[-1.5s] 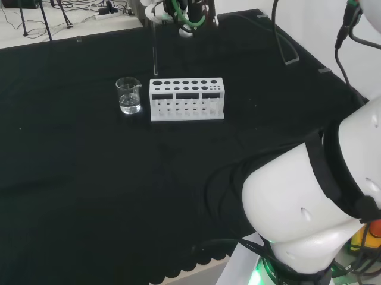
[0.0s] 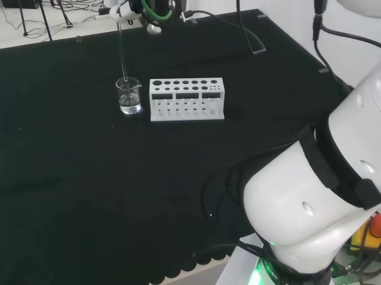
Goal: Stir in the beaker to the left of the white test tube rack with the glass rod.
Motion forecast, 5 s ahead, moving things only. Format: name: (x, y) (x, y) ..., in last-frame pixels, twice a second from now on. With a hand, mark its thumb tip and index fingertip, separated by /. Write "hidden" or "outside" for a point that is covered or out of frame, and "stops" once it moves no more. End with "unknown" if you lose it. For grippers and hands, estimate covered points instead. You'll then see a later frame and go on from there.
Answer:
glass rod: (121, 48) (115, 45) (113, 44) (119, 49) (123, 57) (123, 67) (127, 71) (128, 75) (124, 78) (124, 77) (133, 76)
five-fingered robot hand: (120, 20)/(114, 14) (115, 17)/(108, 12) (113, 17)/(106, 12) (117, 21)/(111, 16) (122, 31)/(117, 25) (123, 42)/(117, 36) (126, 46)/(121, 40) (128, 51)/(122, 45) (122, 56)/(116, 51) (121, 55)/(115, 49) (134, 54)/(128, 48)

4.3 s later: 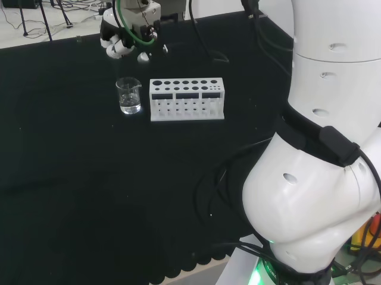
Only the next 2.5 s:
glass rod: (120, 77) (129, 76) (131, 76) (124, 77) (124, 75) (124, 73)
five-fingered robot hand: (115, 55)/(110, 50) (129, 54)/(123, 49) (131, 54)/(125, 48) (122, 53)/(116, 48) (122, 51)/(116, 46) (123, 49)/(117, 44)

